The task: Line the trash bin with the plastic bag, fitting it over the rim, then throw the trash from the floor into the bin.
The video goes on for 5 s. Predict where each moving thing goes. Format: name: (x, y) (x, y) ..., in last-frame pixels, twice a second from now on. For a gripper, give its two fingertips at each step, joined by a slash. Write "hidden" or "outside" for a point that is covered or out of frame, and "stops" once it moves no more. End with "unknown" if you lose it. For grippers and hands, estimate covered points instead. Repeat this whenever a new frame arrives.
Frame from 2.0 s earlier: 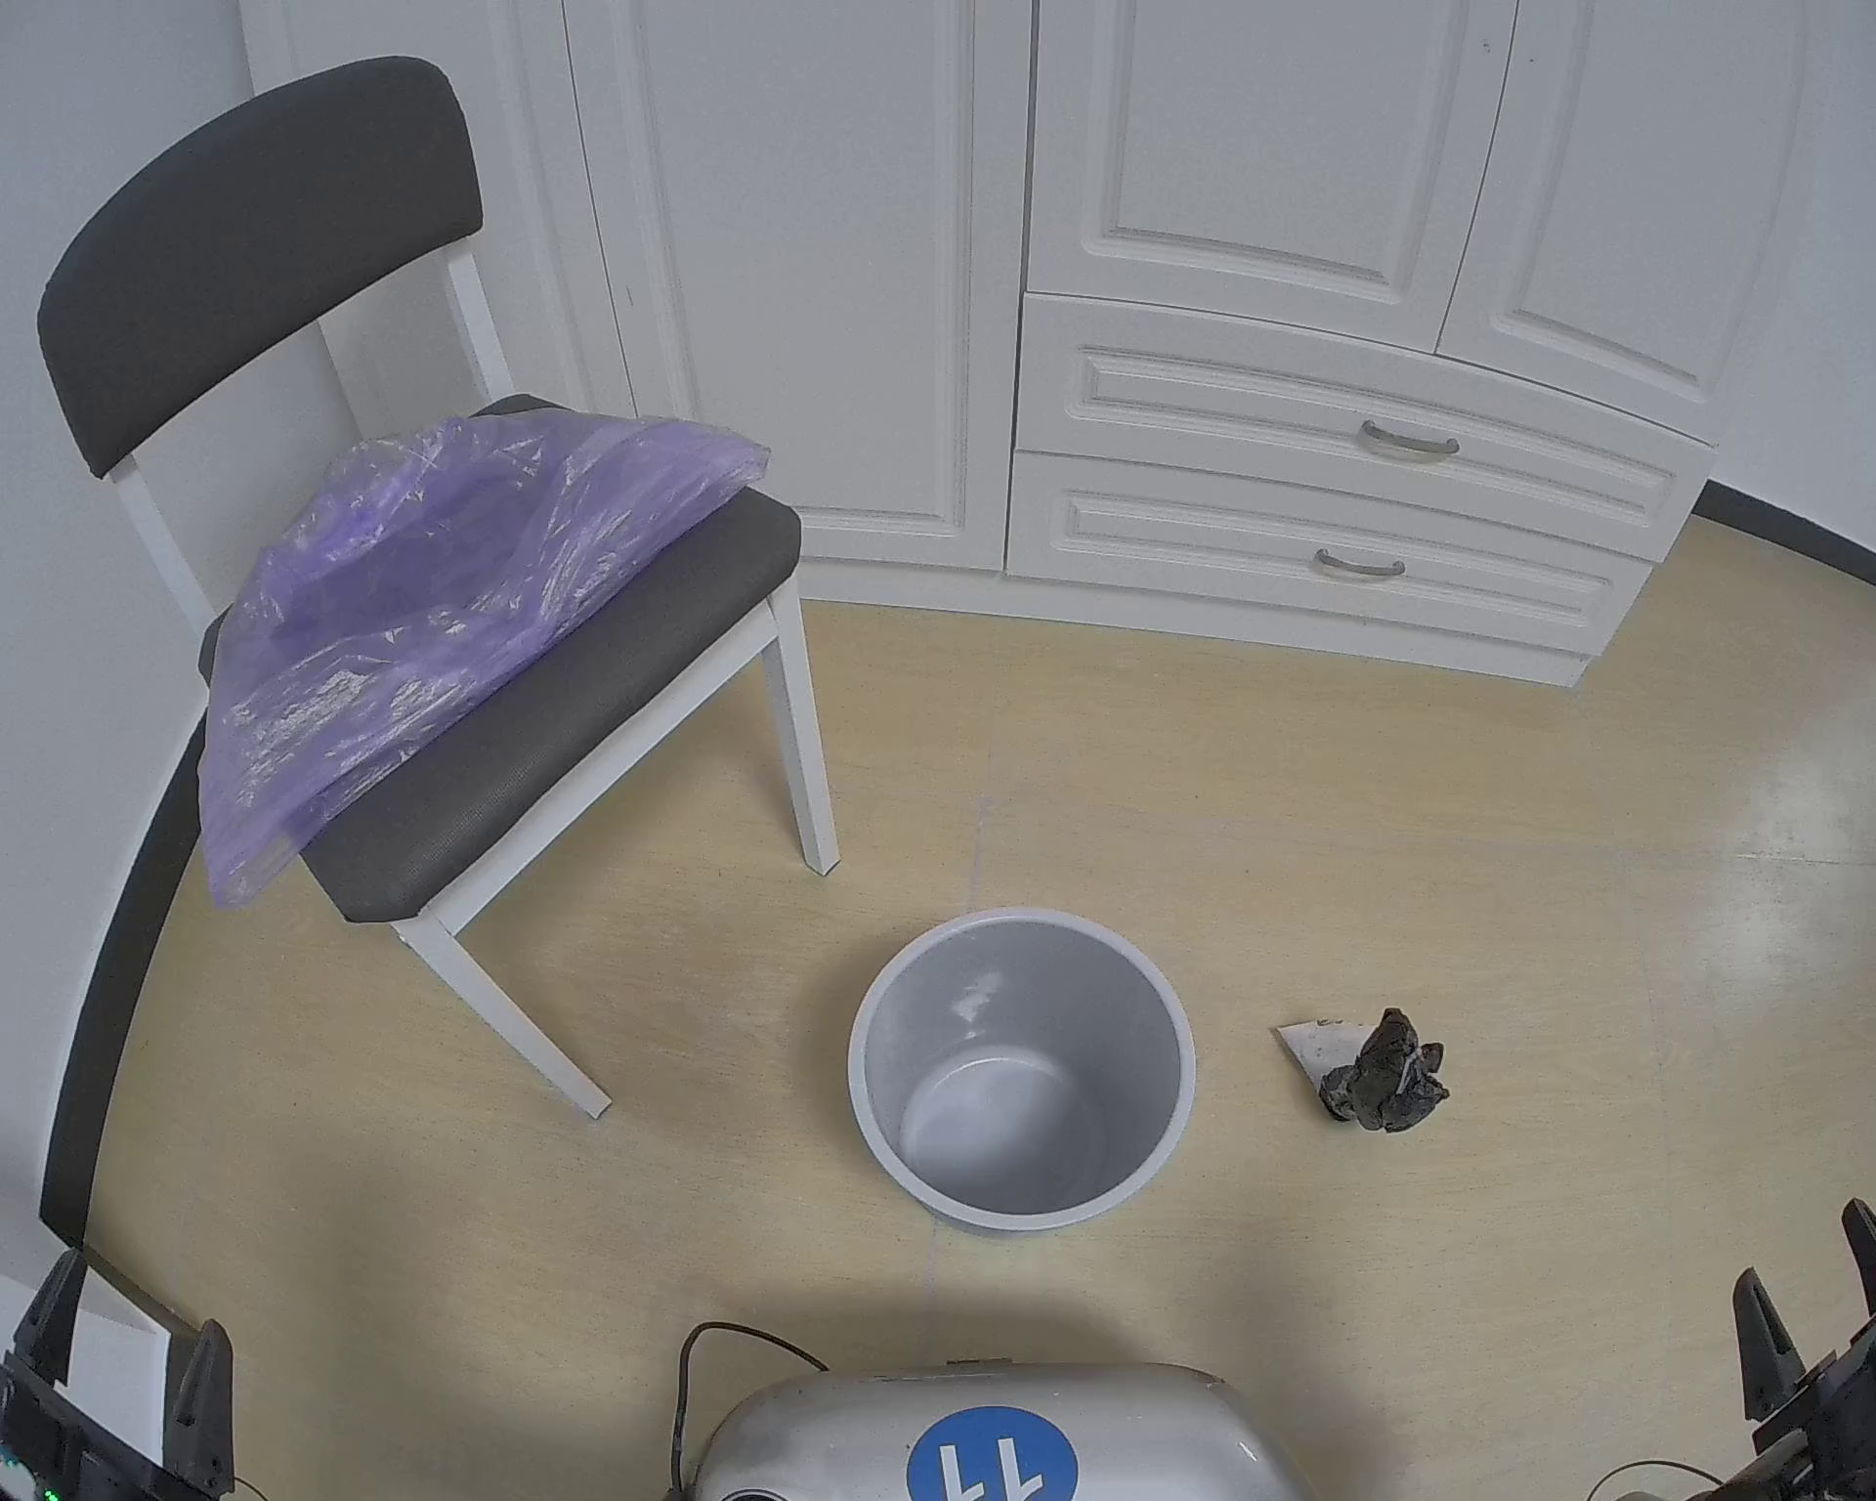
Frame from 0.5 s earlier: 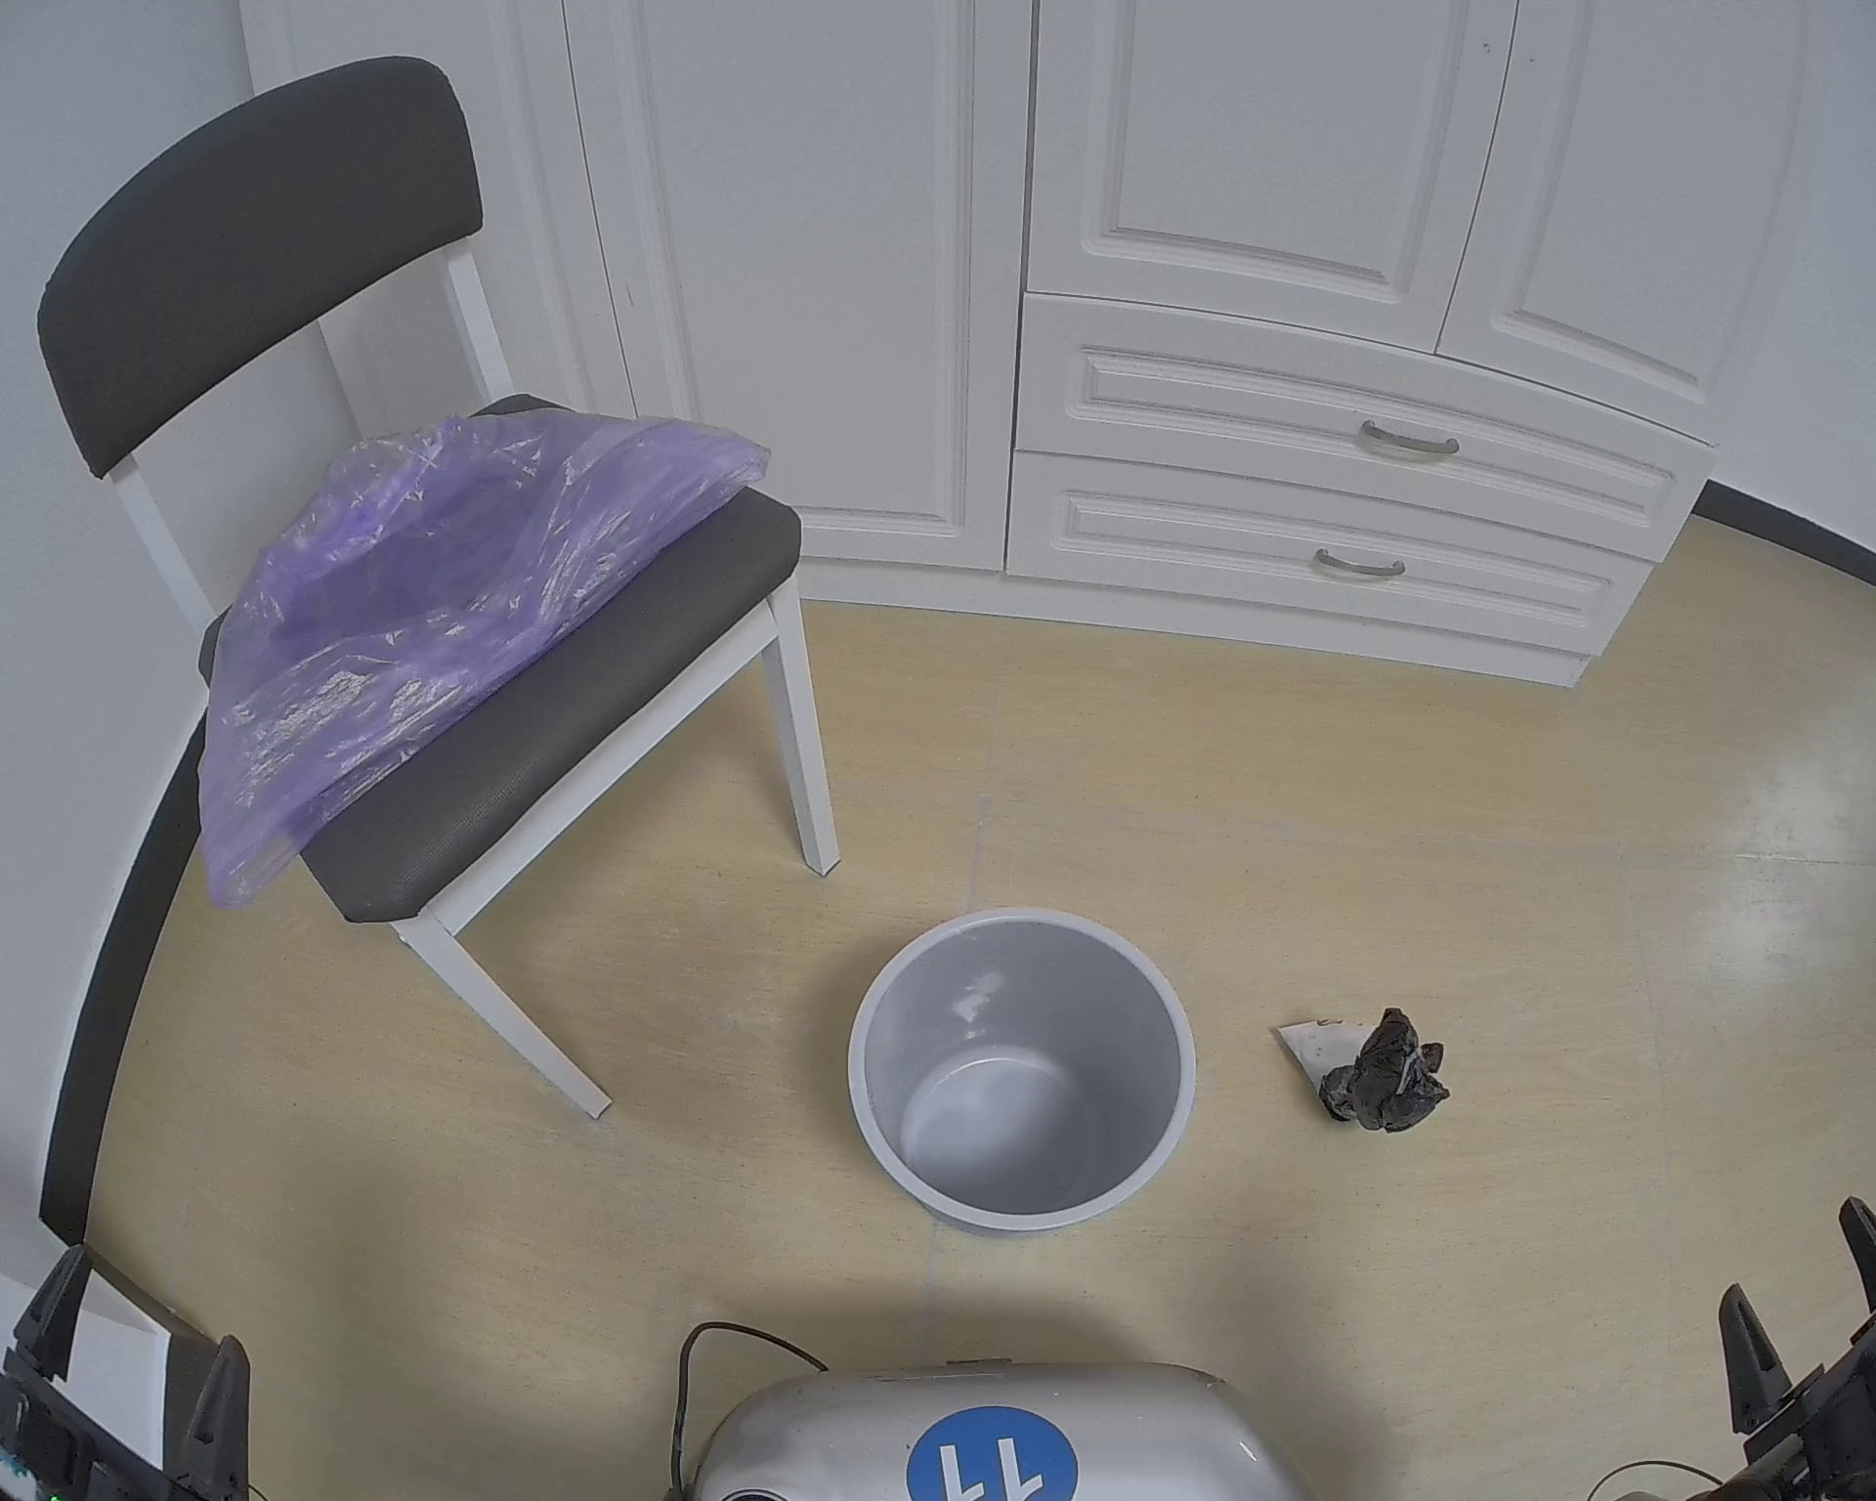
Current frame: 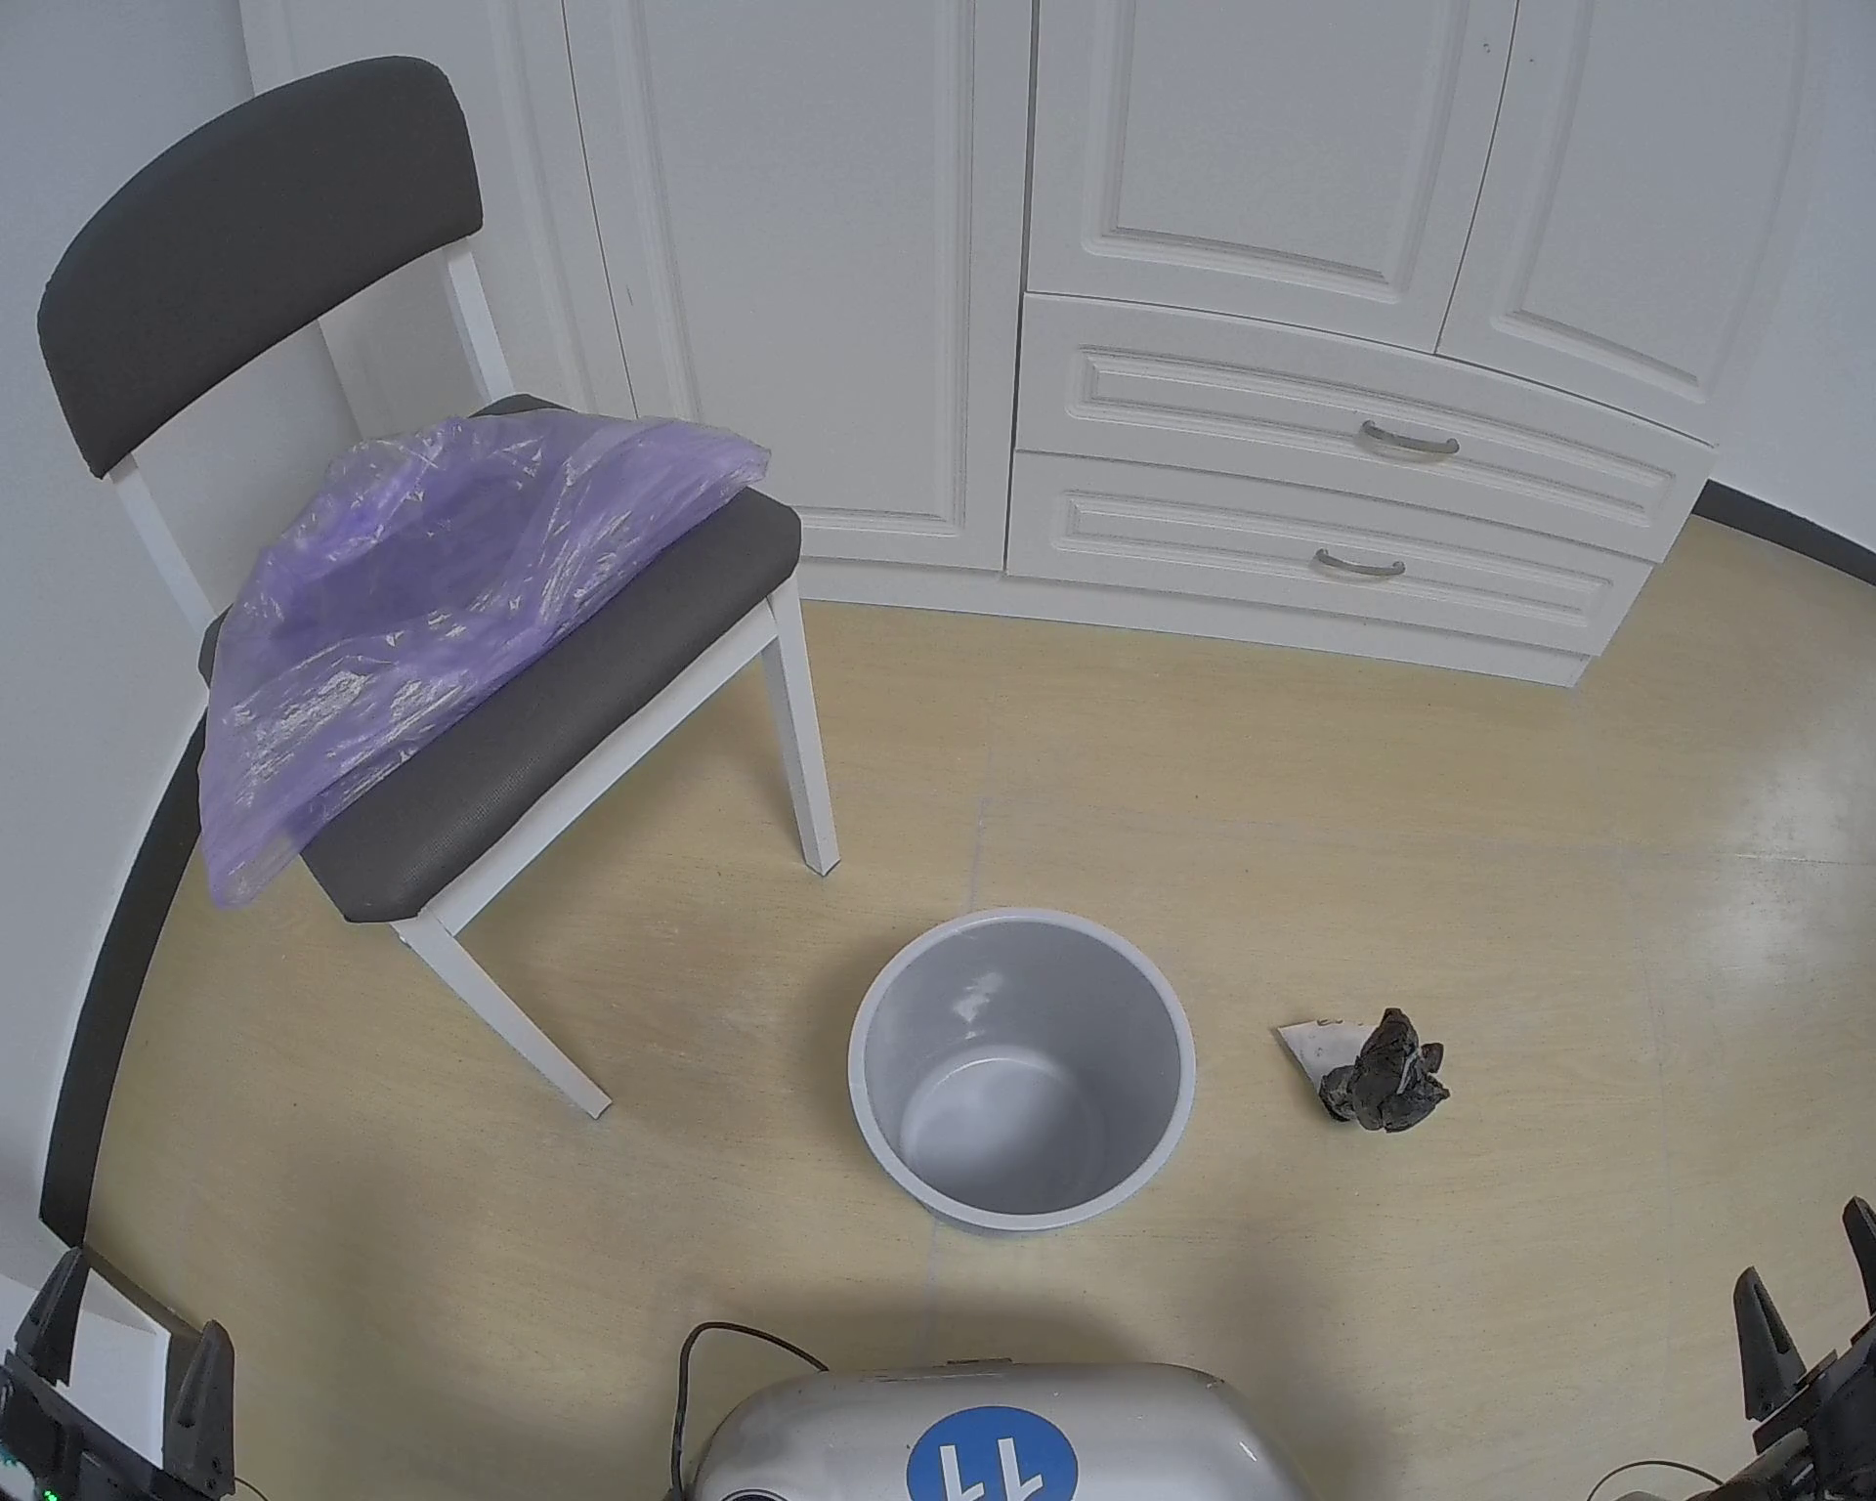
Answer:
robot's left gripper: (83, 1257)/(215, 1325) (84, 1255)/(221, 1330) (50, 1226)/(175, 1290) (24, 1198)/(151, 1288) (39, 1179)/(182, 1277) (50, 1119)/(202, 1215) (22, 990)/(171, 1093) outside/(134, 995) (64, 856)/(197, 983) (126, 891)/(261, 982) (120, 886)/(251, 956)
robot's right gripper: (1748, 1276)/(1848, 1209) (1741, 1283)/(1847, 1206) (1750, 1273)/(1852, 1204) (1812, 1230)/outside (1826, 1143)/outside (1850, 885)/outside (1826, 666)/outside (1776, 688)/outside (1749, 737)/(1863, 708) (1746, 711)/(1856, 696) (1786, 526)/(1868, 598)

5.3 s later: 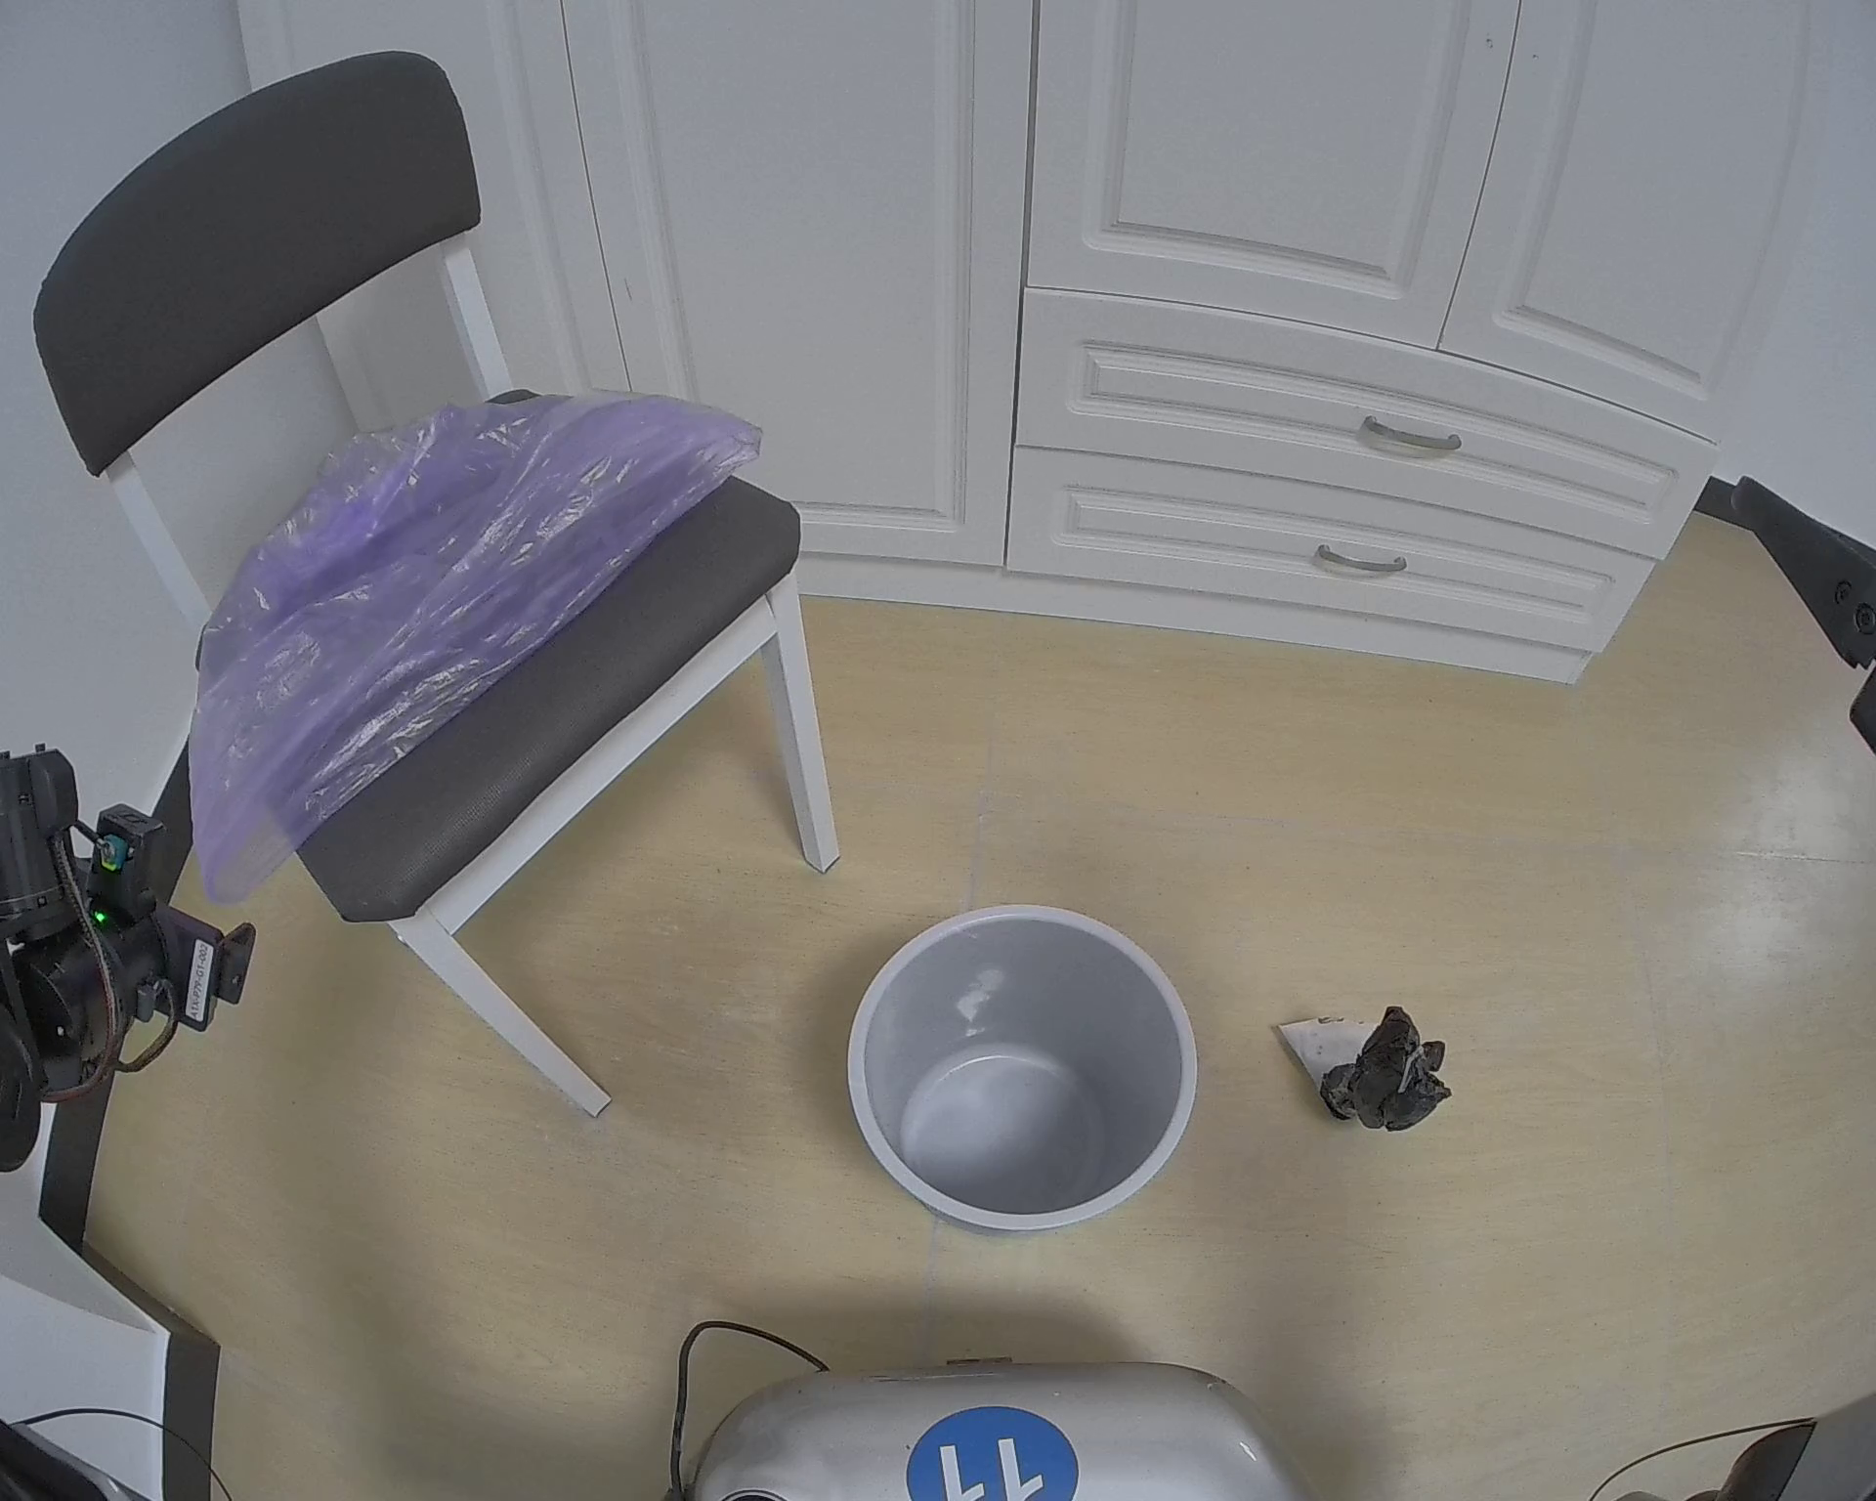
purple plastic bag: (437, 589) (437, 587) (443, 593) (444, 594) (448, 593) (445, 591) (440, 589) (428, 593) (422, 590) (456, 583) (498, 615)
robot's left gripper: (116, 870)/(241, 930) (104, 821)/(228, 870) (119, 827)/(241, 869) (127, 805)/(248, 840) (148, 815)/(268, 844) (144, 806)/(263, 827) (102, 775)/(221, 778) (136, 774)/(178, 772) (149, 758)/(156, 757) (236, 733)/(244, 734) (402, 628)/(412, 629)
robot's right gripper: (1746, 493)/(1833, 578) (1716, 500)/(1809, 583) (1719, 493)/(1809, 580) (1723, 492)/(1812, 579) (1761, 462)/(1840, 558) (1777, 452)/(1852, 552) (1778, 451)/(1852, 551) (1757, 454)/(1831, 556) (1637, 596)/(1749, 646) (1567, 601)/(1712, 604) (1355, 758)/(1509, 723)

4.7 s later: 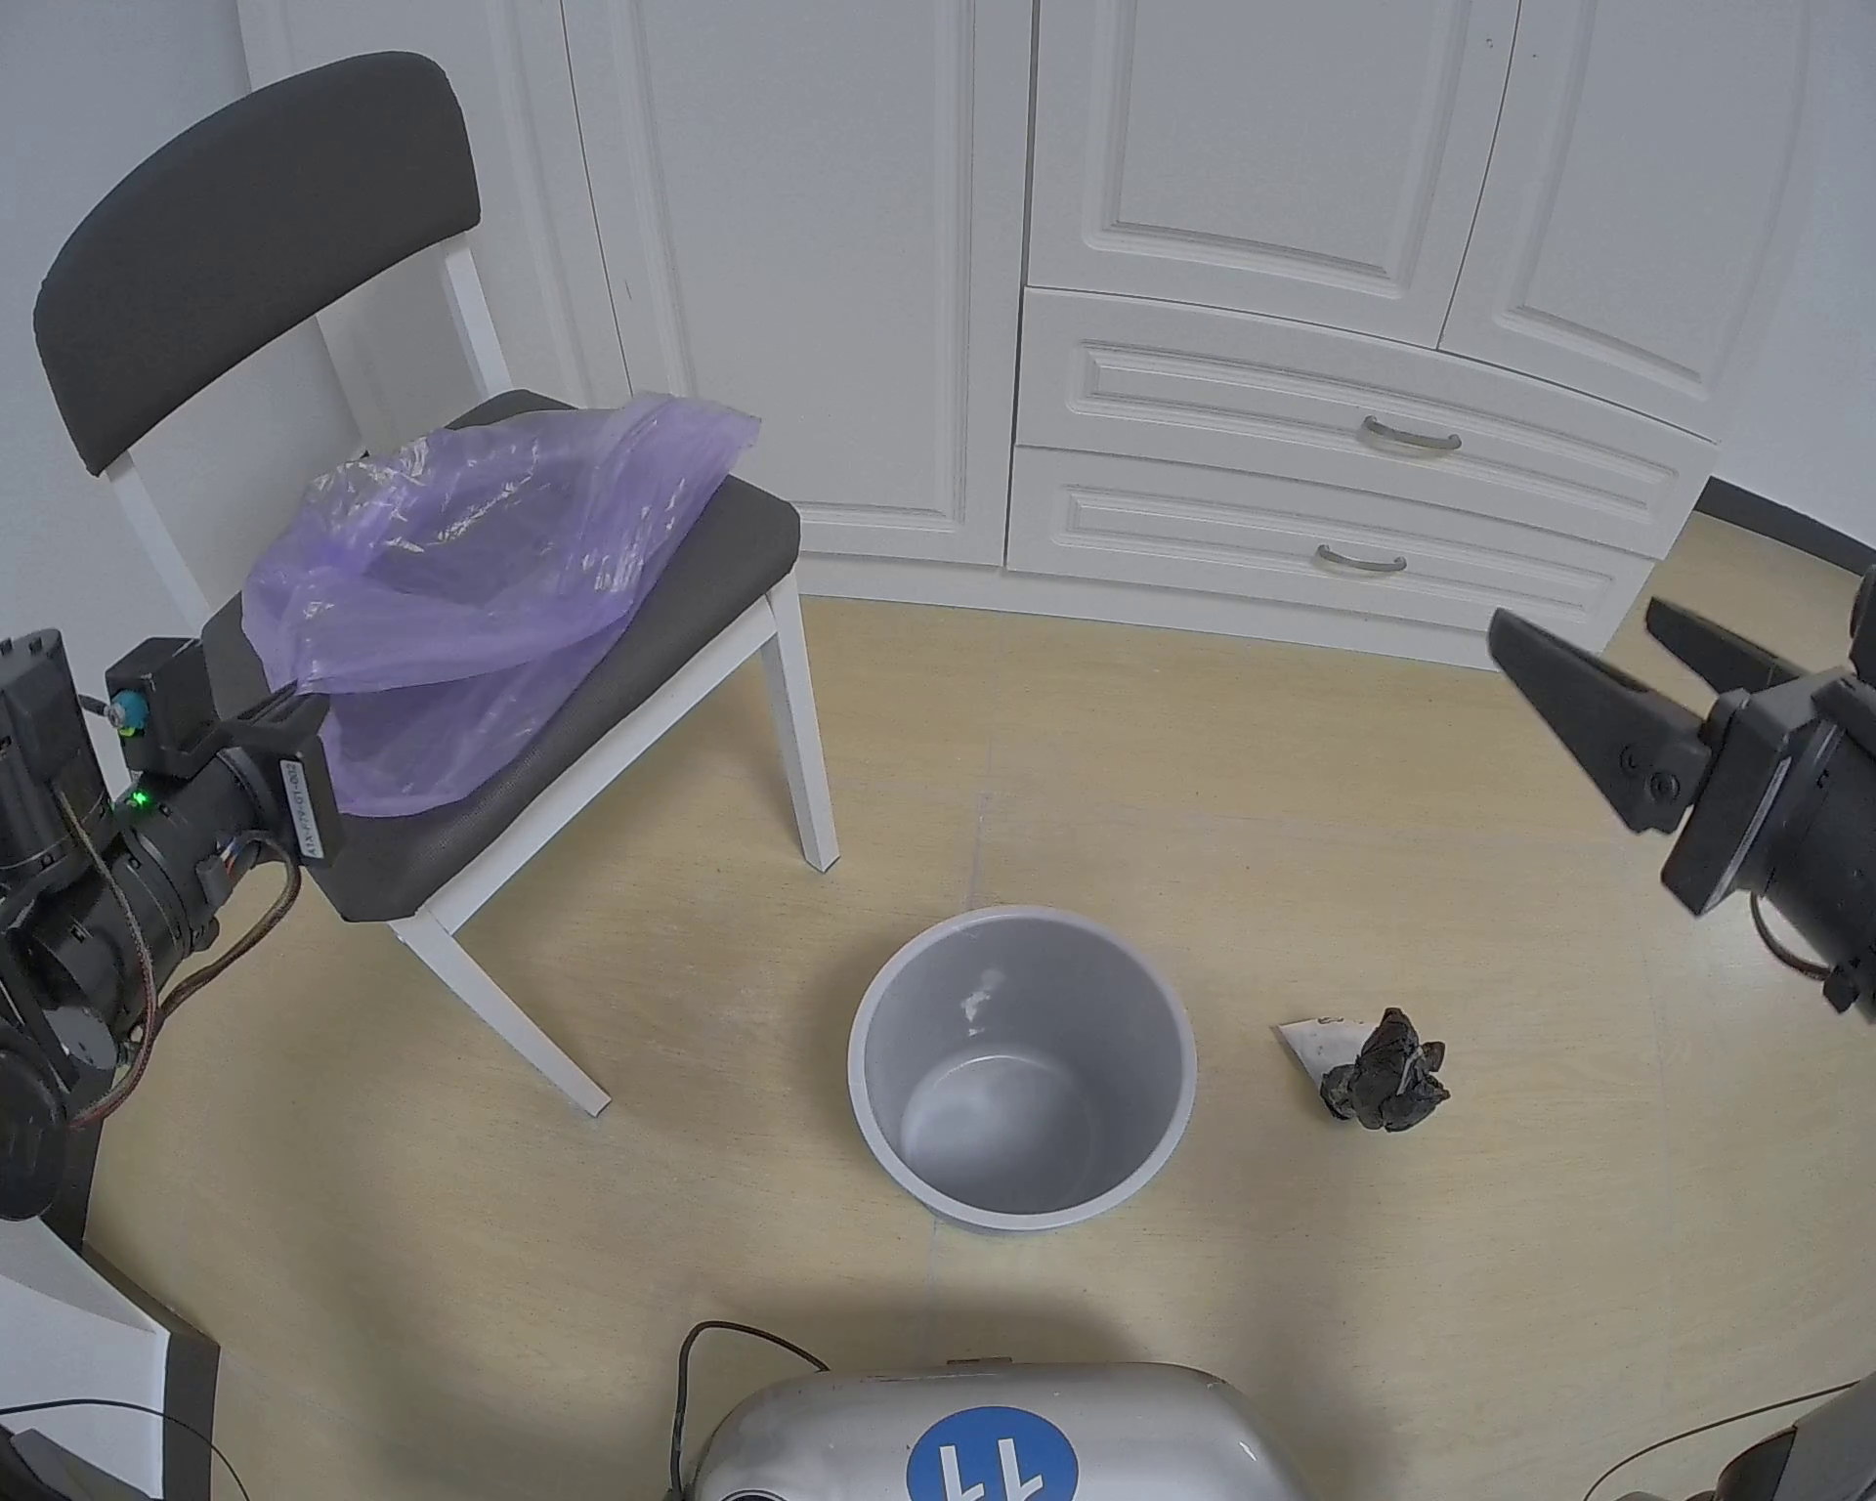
purple plastic bag: (478, 580) (511, 638) (544, 695) (559, 812) (544, 939) (513, 991) (492, 947) (484, 912) (474, 913) (459, 947) (456, 976)
robot's left gripper: (316, 690)/(324, 691) (381, 582)/(391, 582) (343, 579)/(352, 580) (340, 638)/(348, 644) (286, 644)/(291, 650) (222, 617)/(225, 623) (82, 607)/(78, 616) (21, 593)/(15, 603) (6, 590)/outside outside outside
robot's right gripper: (1502, 630)/(1648, 617) (1252, 860)/(1426, 796) (1143, 833)/(1334, 789) (1066, 908)/(1262, 861) (1003, 1016)/(1186, 966) (911, 1235)/(1071, 1157) (858, 1204)/(1006, 1128) (913, 1168)/(1063, 1081) (965, 1123)/(1116, 1037) (927, 1129)/(1054, 1071) (927, 1213)/(1038, 1170)

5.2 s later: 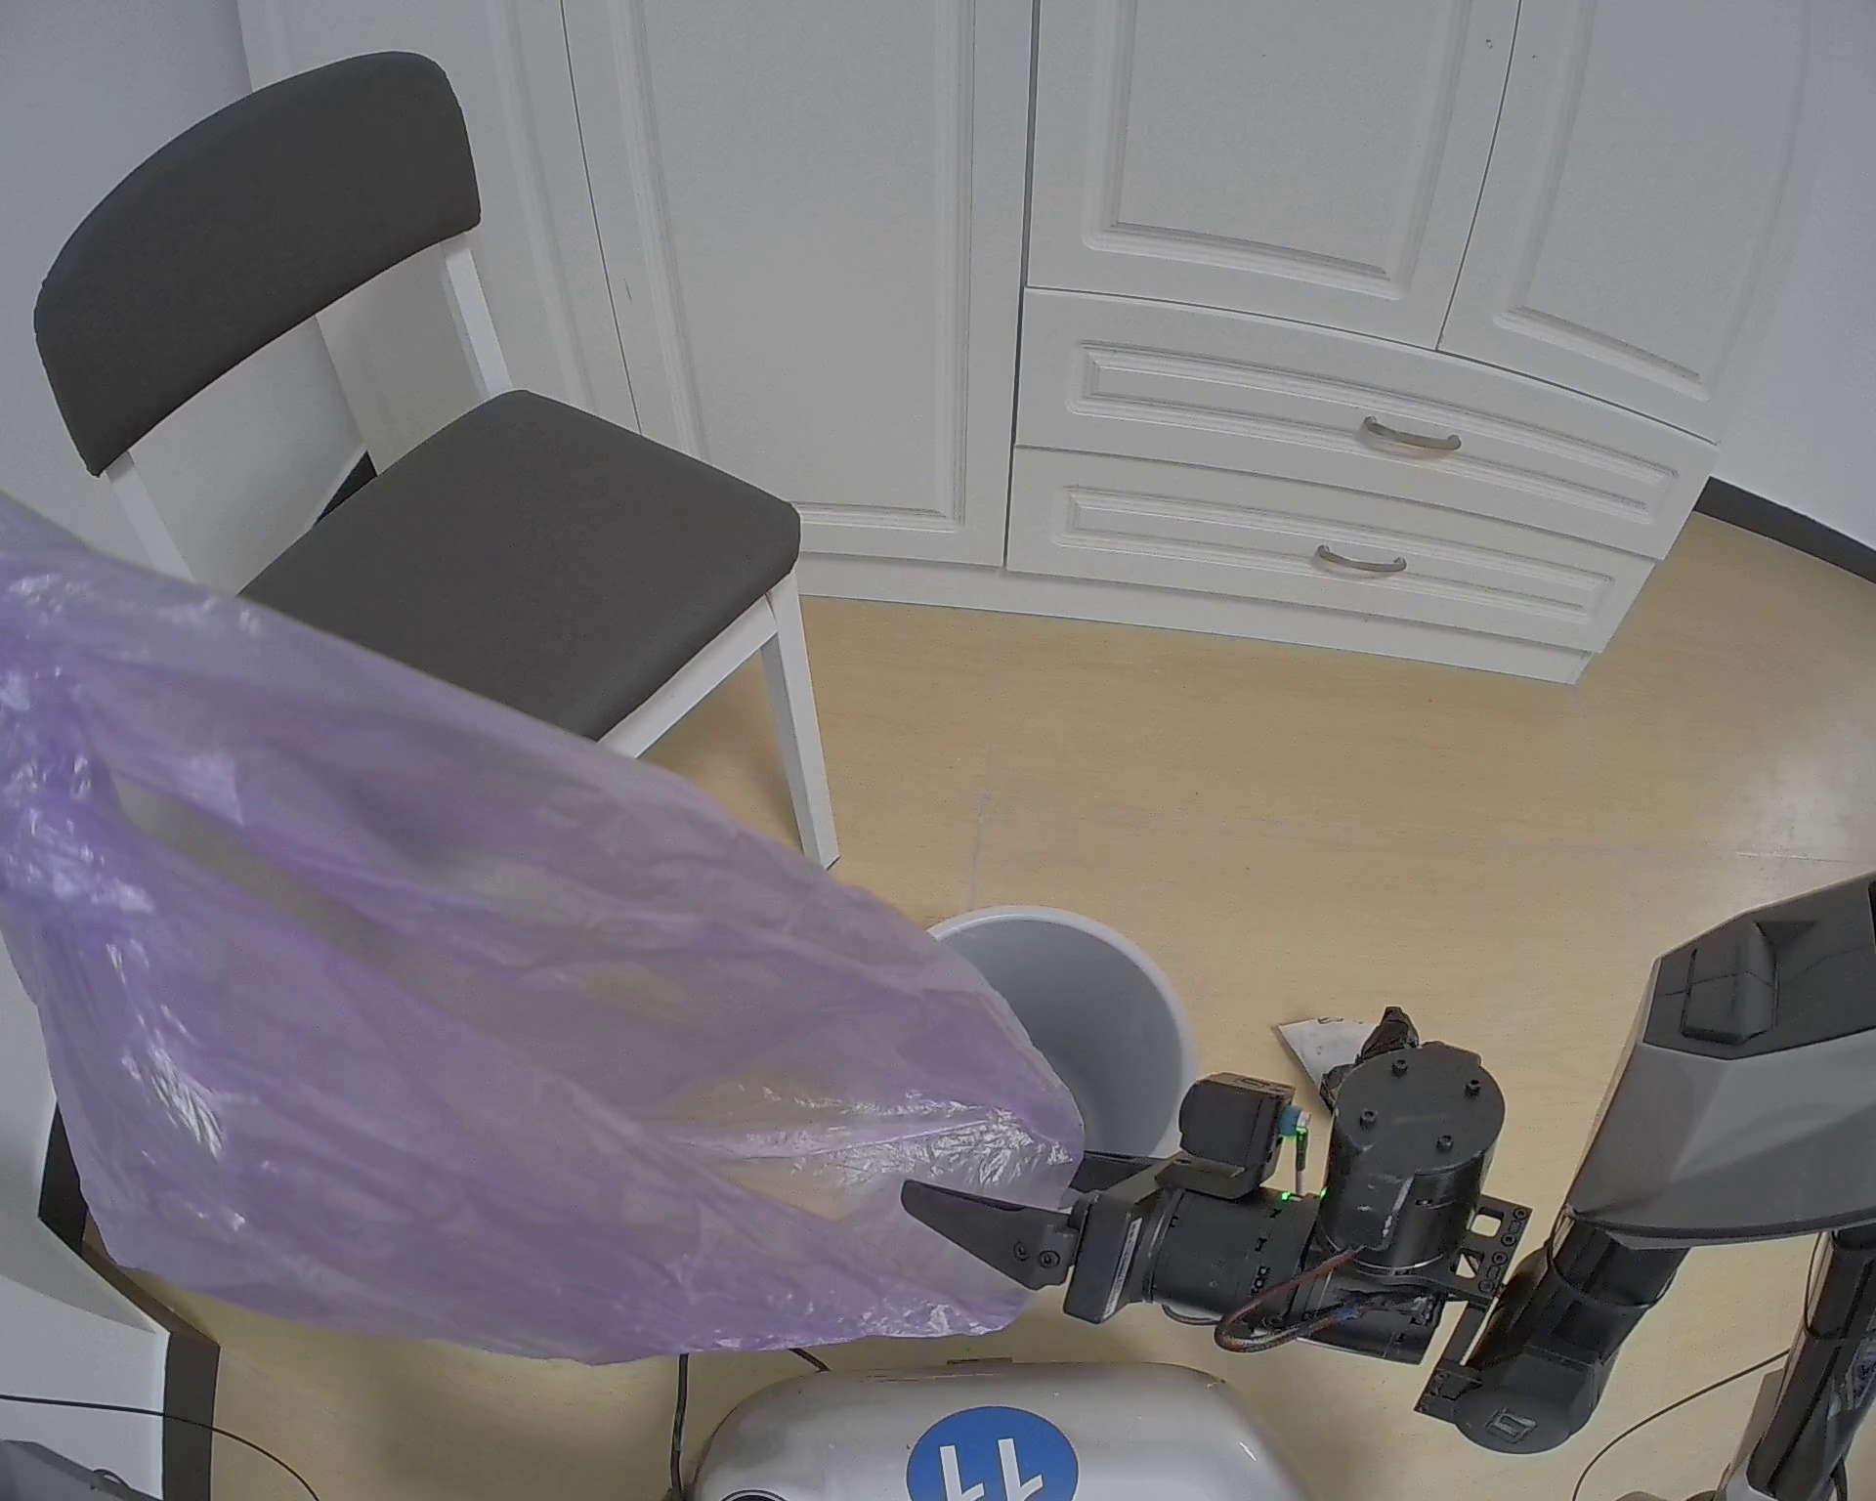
purple plastic bag: (454, 988) (451, 970) (446, 970) (440, 976) (528, 967) (850, 944) (1041, 1041) (1099, 1067) (1076, 1021) (1054, 990) (1052, 988)
robot's left gripper: outside outside outside outside (40, 709)/(33, 725) (404, 947)/(411, 967) (628, 1005)/(641, 1019) (587, 933)/(599, 941) (515, 880)/(526, 886) (490, 873)/(501, 878) (472, 864)/(483, 869)
robot's right gripper: (912, 1195)/(1025, 1157) (881, 1161)/(1000, 1130) (855, 1165)/(978, 1134) (900, 1129)/(926, 1124) (951, 1043)/(958, 1041) (1244, 785)/(1251, 782) (1370, 894)/(1378, 889) (1529, 888)/(1539, 882) (1576, 960)/(1585, 953) (1605, 985)/(1613, 978) (1624, 980)/(1633, 973)

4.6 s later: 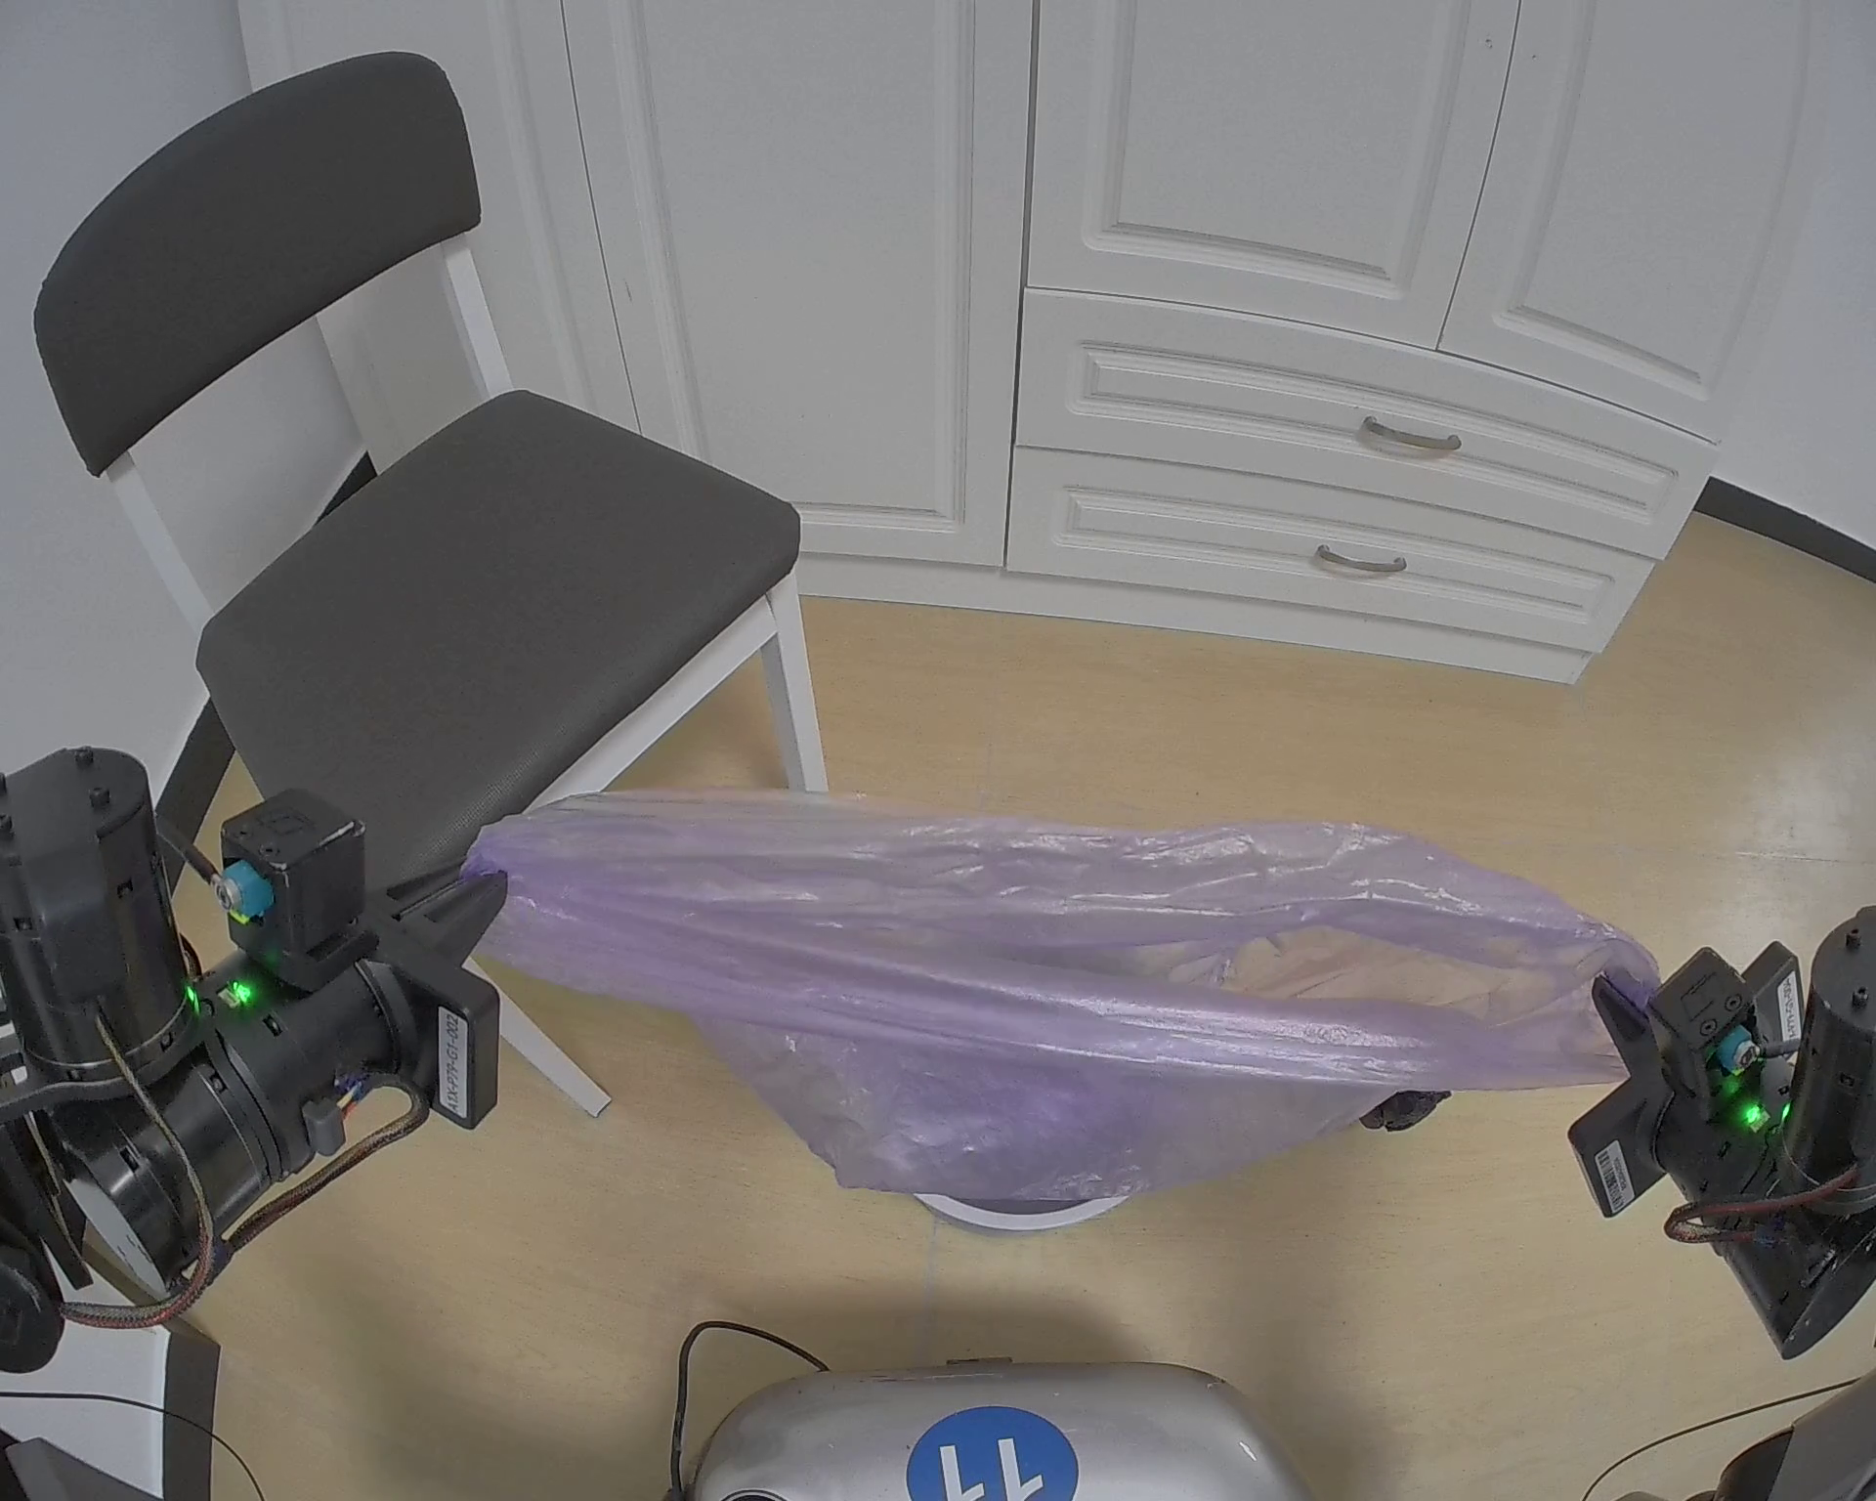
purple plastic bag: (1049, 985) (1053, 988) (1061, 991) (1079, 993) (1052, 1000) (1025, 1008) (1037, 1020) (1070, 1035) (1082, 1049) (1070, 1044) (1061, 1044)
robot's left gripper: (487, 871)/(498, 877) (466, 859)/(477, 864) (505, 844)/(516, 849) (650, 805)/(662, 809) (855, 804)/(868, 808) (959, 877)/(972, 881) (1021, 920)/(1032, 923) (1085, 950)/(1096, 952) (996, 909)/(1005, 910) (902, 922)/(910, 922) (740, 948)/(748, 950)
robot's right gripper: (1605, 986)/(1614, 979) (1629, 980)/(1637, 973) (1578, 997)/(1586, 990) (1505, 993)/(1514, 984) (1359, 972)/(1369, 964) (1156, 1019)/(1165, 1013) (1159, 986)/(1167, 983) (1247, 957)/(1254, 953) (1223, 961)/(1230, 957) (1285, 899)/(1292, 897) (1374, 933)/(1380, 930)

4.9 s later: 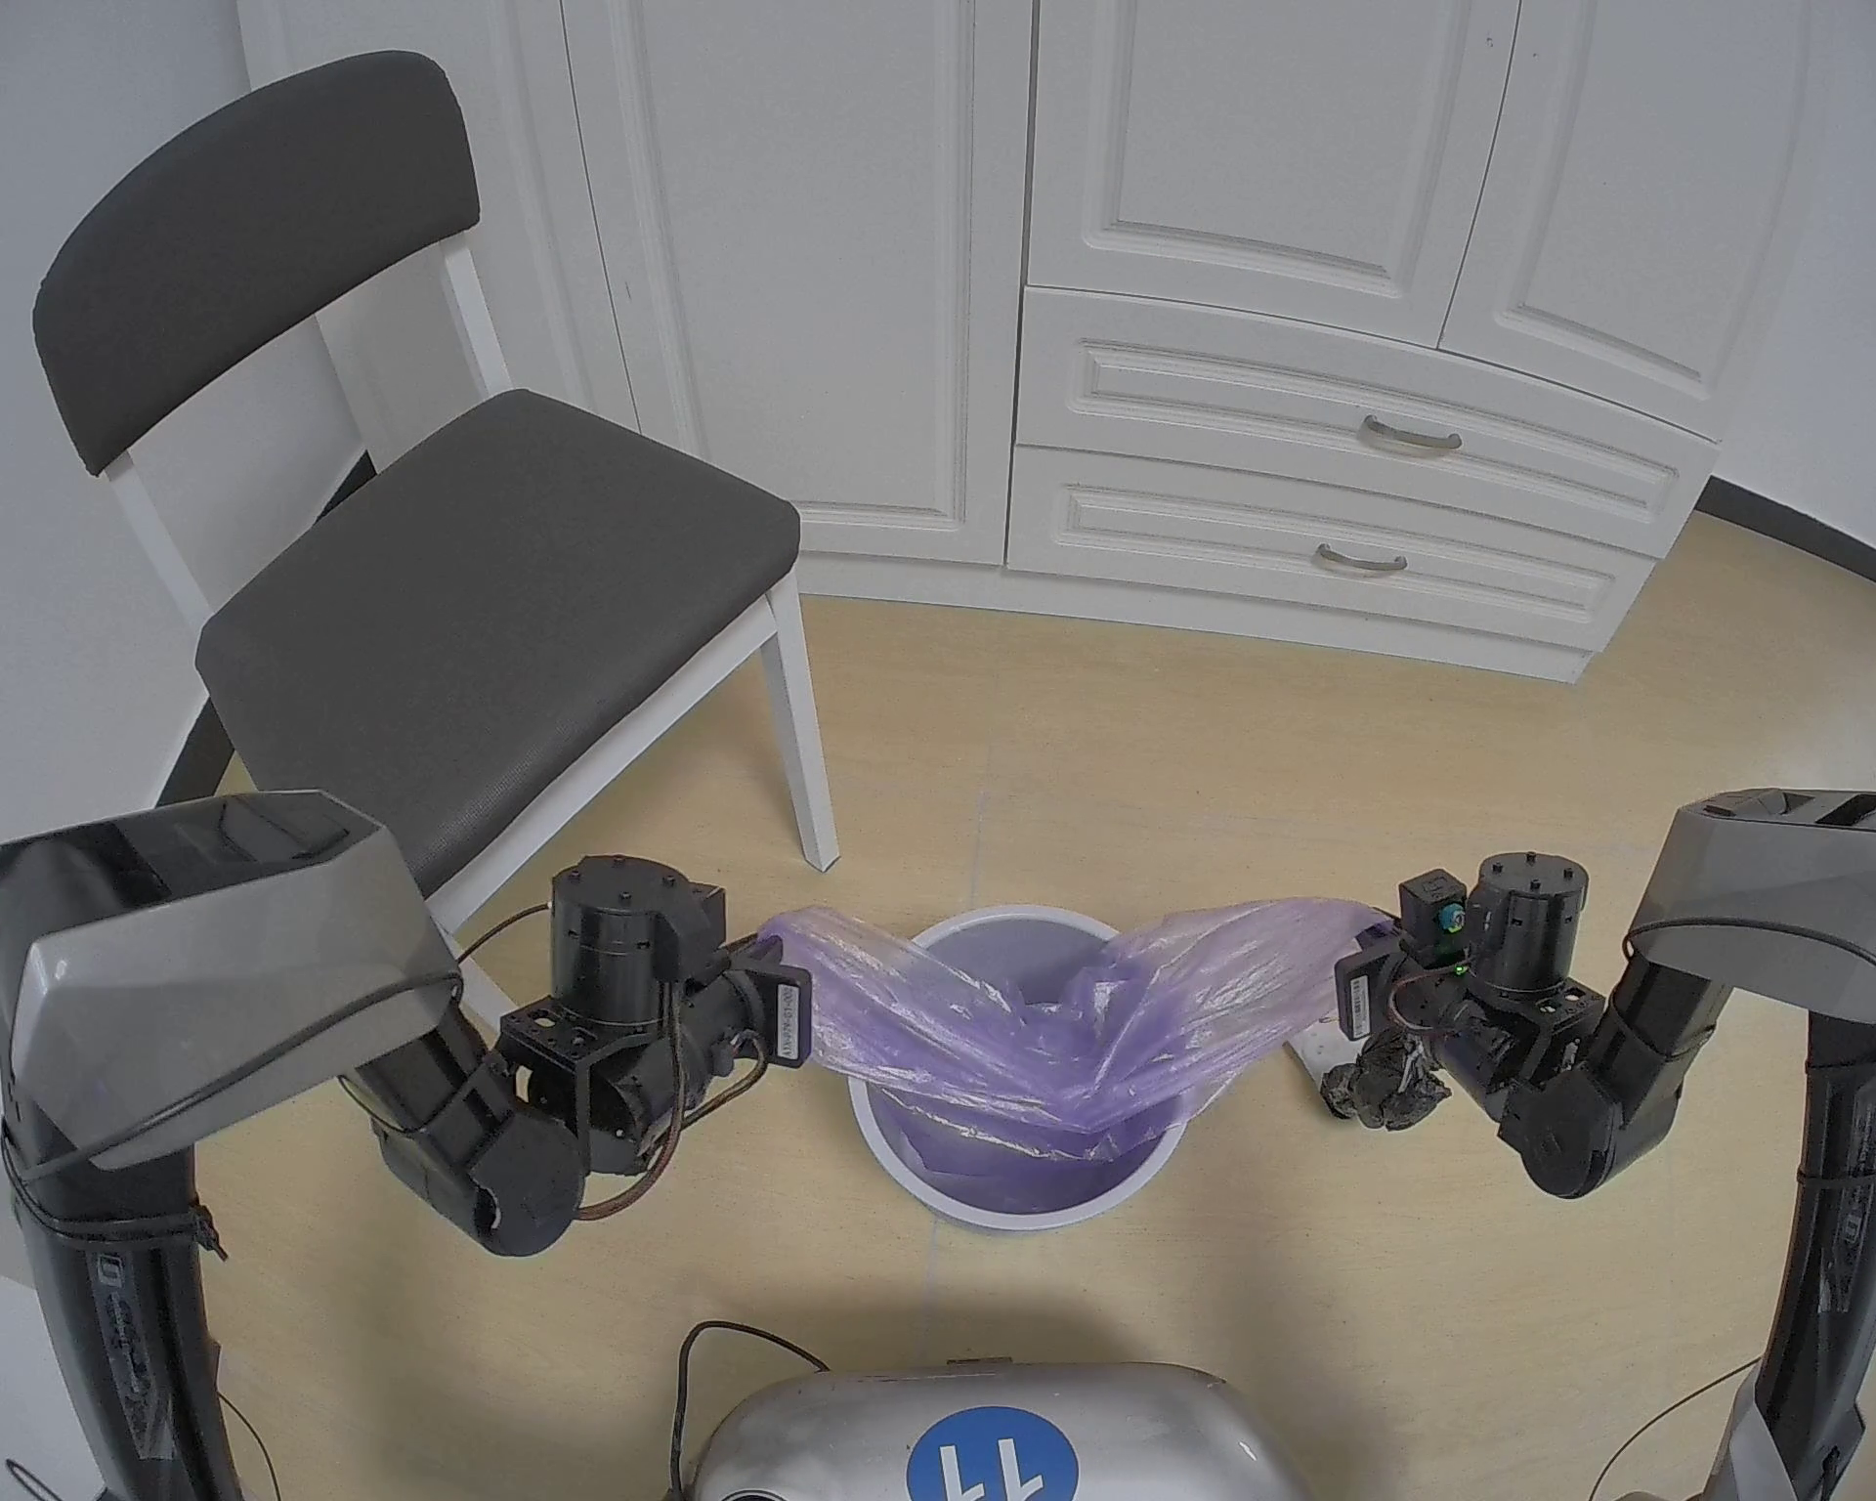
purple plastic bag: (1061, 1041) (1063, 1056) (1065, 1072) (1069, 1092) (1079, 1122) (1076, 1126) (1059, 1113) (1049, 1103) (1063, 1147) (1063, 1141) (1058, 1121)
robot's left gripper: (767, 943)/(775, 944) (697, 986)/(705, 989) (727, 1056)/(734, 1059) (755, 1104)/(763, 1106) (725, 1170)/(732, 1173) (728, 1175)/(735, 1179) (746, 1145)/(753, 1148) (725, 1109)/(732, 1111) (748, 1189)/(755, 1193) (761, 1159)/(768, 1162) (756, 1109)/(763, 1112)
robot's right gripper: (1360, 921)/(1366, 919) (1398, 988)/(1404, 984) (1411, 1042)/(1416, 1038) (1395, 1062)/(1400, 1057) (1412, 1108)/(1416, 1103) (1411, 1113)/(1415, 1107) (1372, 1090)/(1376, 1086) (1354, 1081)/(1359, 1076) (1379, 1149)/(1383, 1143) (1371, 1121)/(1376, 1116) (1363, 1066)/(1368, 1062)

